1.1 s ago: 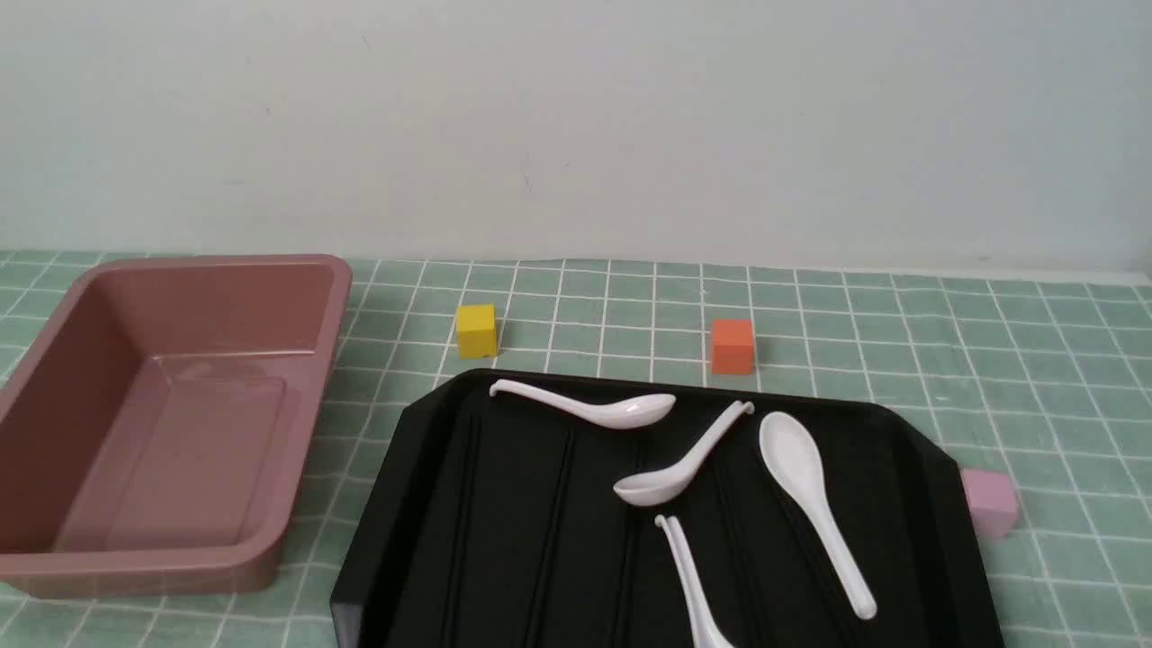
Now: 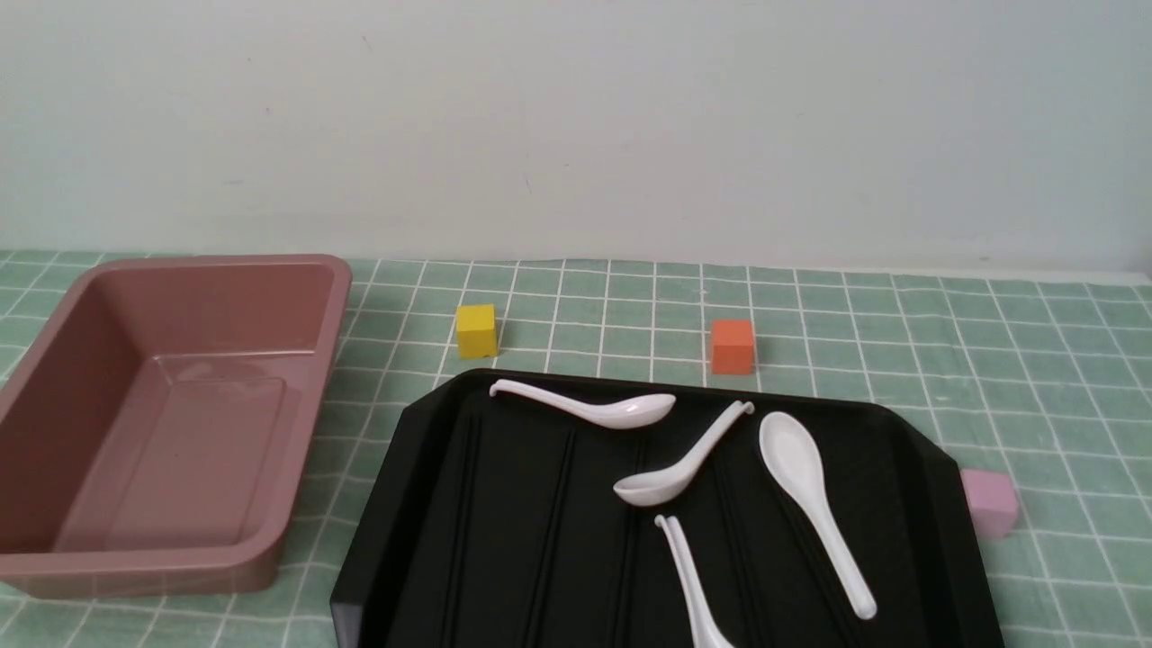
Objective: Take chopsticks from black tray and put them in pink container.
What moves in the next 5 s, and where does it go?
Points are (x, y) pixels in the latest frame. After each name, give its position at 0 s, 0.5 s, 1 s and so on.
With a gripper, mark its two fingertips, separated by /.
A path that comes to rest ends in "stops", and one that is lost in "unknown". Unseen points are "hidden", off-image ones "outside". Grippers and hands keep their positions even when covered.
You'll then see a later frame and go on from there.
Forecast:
black chopstick: (457, 540) (457, 540) (457, 540) (457, 540) (457, 540) (457, 540) (457, 540) (397, 489) (217, 338) (166, 399) (124, 452)
black chopstick: (464, 540) (464, 540) (464, 540) (464, 540) (464, 540) (464, 540) (464, 540) (405, 489) (226, 338) (182, 399) (184, 450)
robot's left gripper: outside outside outside outside (385, 627)/(385, 627) (408, 629)/(445, 628) (435, 619)/(477, 617) (453, 618)/(467, 617) (222, 391)/(238, 387) (154, 453)/(182, 450) (136, 443)/(154, 440)

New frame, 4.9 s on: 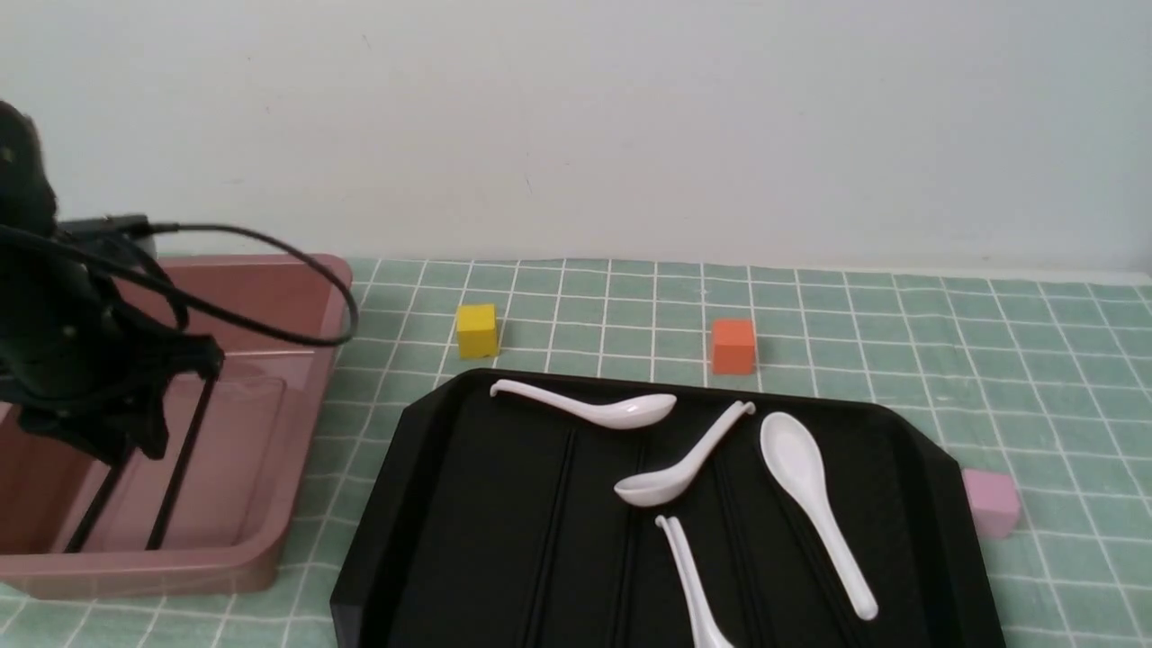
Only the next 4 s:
robot's left gripper: (126, 452)/(163, 446) (165, 525)/(165, 525) (32, 600)/(32, 600) (57, 646)/(57, 646) outside stops

